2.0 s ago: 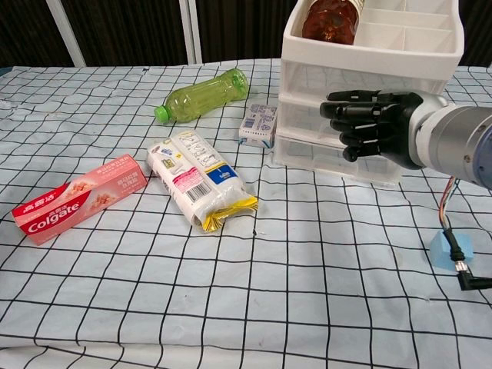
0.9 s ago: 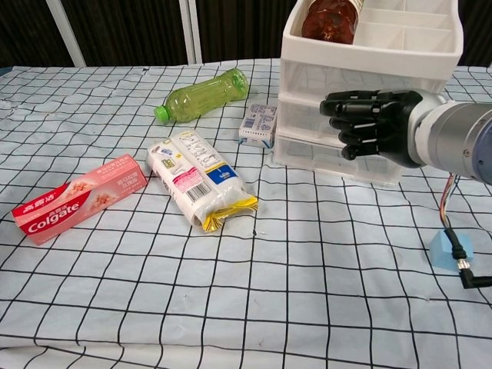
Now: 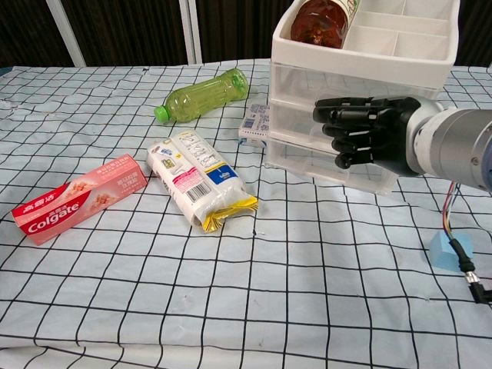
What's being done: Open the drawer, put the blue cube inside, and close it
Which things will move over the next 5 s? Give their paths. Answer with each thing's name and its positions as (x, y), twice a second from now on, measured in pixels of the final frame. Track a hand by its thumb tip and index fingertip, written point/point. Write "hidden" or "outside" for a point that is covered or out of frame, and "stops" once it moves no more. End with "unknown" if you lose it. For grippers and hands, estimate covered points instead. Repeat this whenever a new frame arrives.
clear plastic drawer: (359, 77) (354, 85) (355, 85) (356, 85) (356, 85) (354, 92) (348, 99) stops
black five-fingered robot hand: (314, 115)/(316, 104) (310, 131)/(311, 116) (311, 144)/(317, 119) (328, 138)/(323, 105) (366, 104)/(359, 68) (374, 121)/(358, 108) (366, 129)/(359, 92) (373, 128)/(372, 73) (407, 99)/(401, 38) outside outside

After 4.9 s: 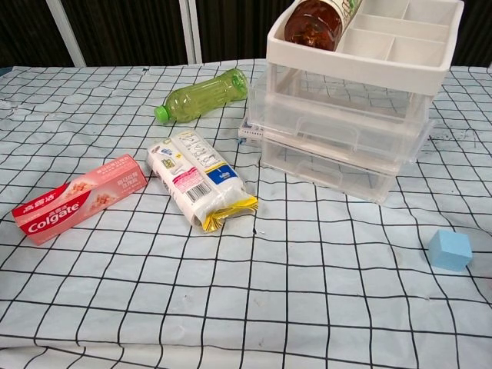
blue cube: (450, 250) (450, 250) (450, 250) (450, 248) (459, 228) (481, 109) (444, 62) (401, 83) (396, 86) (385, 108) (377, 127)
black five-fingered robot hand: outside (470, 265)/(454, 218) (453, 267)/(440, 223) (448, 257)/(448, 229) (458, 237)/(457, 207) outside (444, 74)/(444, 32) (398, 93)/(402, 58) (396, 95)/(398, 62) (395, 88)/(410, 68) (388, 77)/(427, 75)

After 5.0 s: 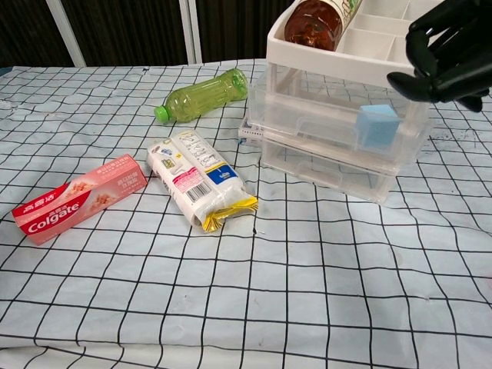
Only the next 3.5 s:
blue cube: (377, 127) (377, 127) hidden (377, 127) (381, 120) (391, 103) hidden hidden
clear plastic drawer: (346, 102) (346, 102) (346, 102) (346, 102) (350, 96) (360, 81) (363, 78) (367, 76)
white plastic drawer organizer: (357, 91) (357, 91) (357, 91) (357, 91) (358, 91) (361, 91) (364, 88) (367, 87)
bottle of brown tea: (324, 15) (324, 15) (324, 15) (324, 15) (326, 15) (330, 15) (332, 15) (335, 15)
black five-fingered robot hand: (388, 77)/(427, 75) (336, 171)/(374, 168) (284, 175)/(316, 171) (255, 176)/(283, 172) (260, 157)/(283, 154) (284, 140)/(304, 136) (304, 138)/(323, 135) (311, 138)/(330, 134)

